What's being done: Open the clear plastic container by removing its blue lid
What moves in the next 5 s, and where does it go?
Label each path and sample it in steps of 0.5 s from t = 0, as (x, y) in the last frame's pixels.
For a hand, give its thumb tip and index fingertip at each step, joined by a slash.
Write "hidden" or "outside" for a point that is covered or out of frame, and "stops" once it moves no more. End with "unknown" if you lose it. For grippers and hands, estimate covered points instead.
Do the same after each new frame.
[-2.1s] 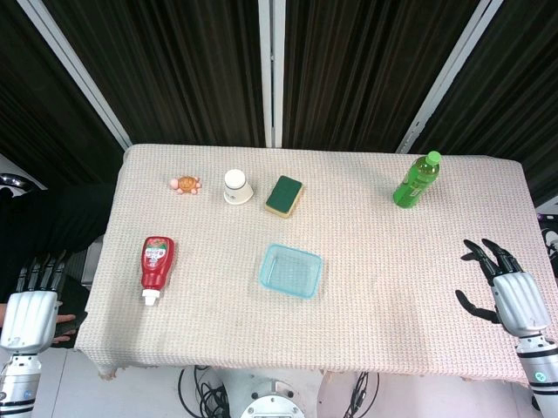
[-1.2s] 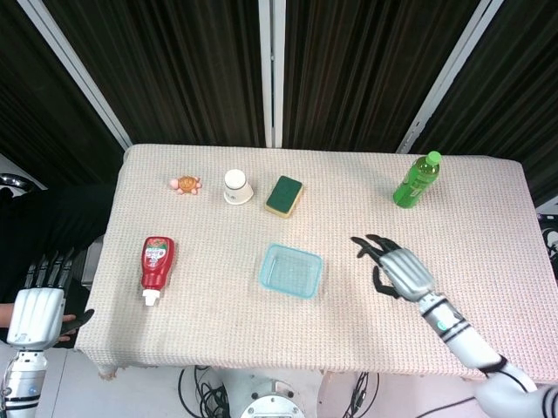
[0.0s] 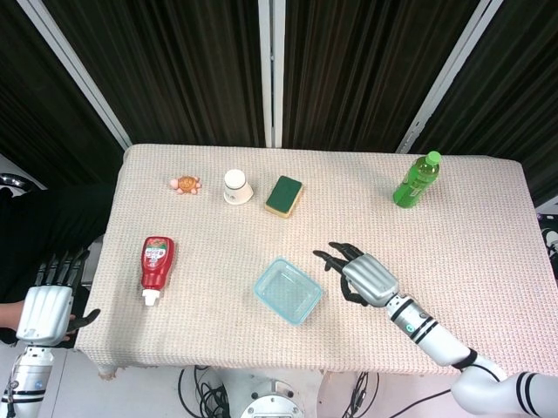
blue plastic lid: (289, 291) (289, 291) (296, 289) (331, 284) (343, 283) (343, 283) (324, 268) stops
clear plastic container: (289, 292) (289, 292) (296, 290) (331, 285) (343, 284) (343, 284) (324, 269) stops
left robot hand: (99, 310)/(87, 251) (95, 315)/(80, 257) (95, 316)/(80, 258) (98, 316)/(84, 257) (104, 314)/(94, 256) (112, 313)/(104, 254) (112, 313)/(105, 254) (167, 310)/(182, 254) (244, 310)/(275, 260) (283, 303)/(313, 254) (303, 293)/(328, 241)
right robot hand: (343, 277)/(325, 269) (263, 311)/(226, 291) (268, 304)/(235, 284) (314, 282)/(288, 254) (348, 286)/(327, 244) (364, 311)/(340, 262) (299, 291)/(272, 245) (363, 281)/(352, 227) (414, 272)/(420, 212) (422, 276)/(430, 216) (427, 280)/(438, 220)
human hand: (75, 316)/(75, 331) (75, 316)/(74, 331) (75, 316)/(74, 331) (75, 316)/(74, 331) outside outside outside outside (2, 280)/(8, 298) (18, 290)/(28, 305) (46, 306)/(63, 317)

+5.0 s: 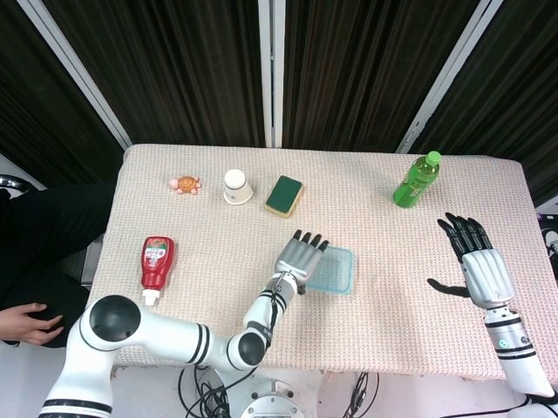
blue plastic lid: (324, 268) (324, 268) (306, 262) (287, 259) (285, 259) (286, 259) (286, 258) (288, 257) (290, 255) stops
clear plastic container: (324, 269) (324, 269) (306, 263) (287, 259) (285, 259) (286, 259) (286, 259) (288, 258) (290, 257) (291, 258) (292, 261)
left robot hand: (303, 293)/(328, 241) (302, 293)/(324, 241) (288, 286)/(305, 234) (269, 282)/(286, 232) (268, 282)/(286, 232) (269, 282)/(288, 232) (269, 281)/(288, 231) (270, 280)/(290, 231) (271, 279)/(292, 230) (273, 279)/(294, 231) (274, 282)/(297, 234)
right robot hand: (427, 280)/(438, 220) (428, 284)/(438, 224) (376, 307)/(371, 257) (330, 303)/(317, 265) (309, 290)/(296, 265) (309, 285)/(296, 263) (307, 283)/(297, 261) (308, 281)/(298, 259) (309, 278)/(300, 257) (308, 277)/(302, 257) (303, 275)/(302, 262)

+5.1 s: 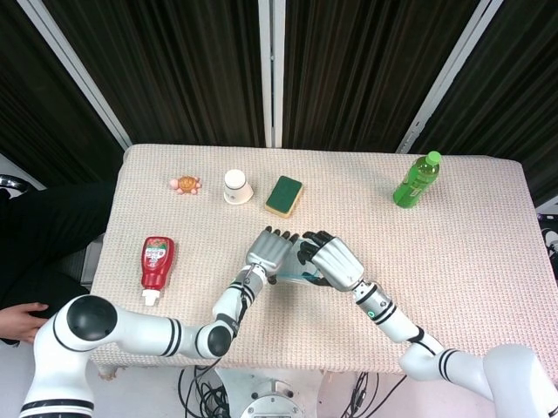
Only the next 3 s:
blue plastic lid: (293, 259) (291, 260) (292, 255) (320, 227) (339, 237) (342, 253) (342, 253)
left robot hand: (275, 283)/(297, 234) (270, 282)/(294, 232) (256, 275)/(277, 223) (228, 255)/(242, 199) (185, 246)/(189, 185) (134, 255)/(130, 193) (98, 266)/(87, 203)
right robot hand: (303, 275)/(302, 263) (301, 276)/(298, 267) (306, 273)/(302, 264) (334, 235)/(336, 229) (356, 251)/(352, 225) (403, 275)/(403, 225) (455, 274)/(470, 229)
human hand: (48, 306)/(62, 316) (45, 306)/(58, 317) (31, 305)/(45, 318) (48, 306)/(61, 317) stops

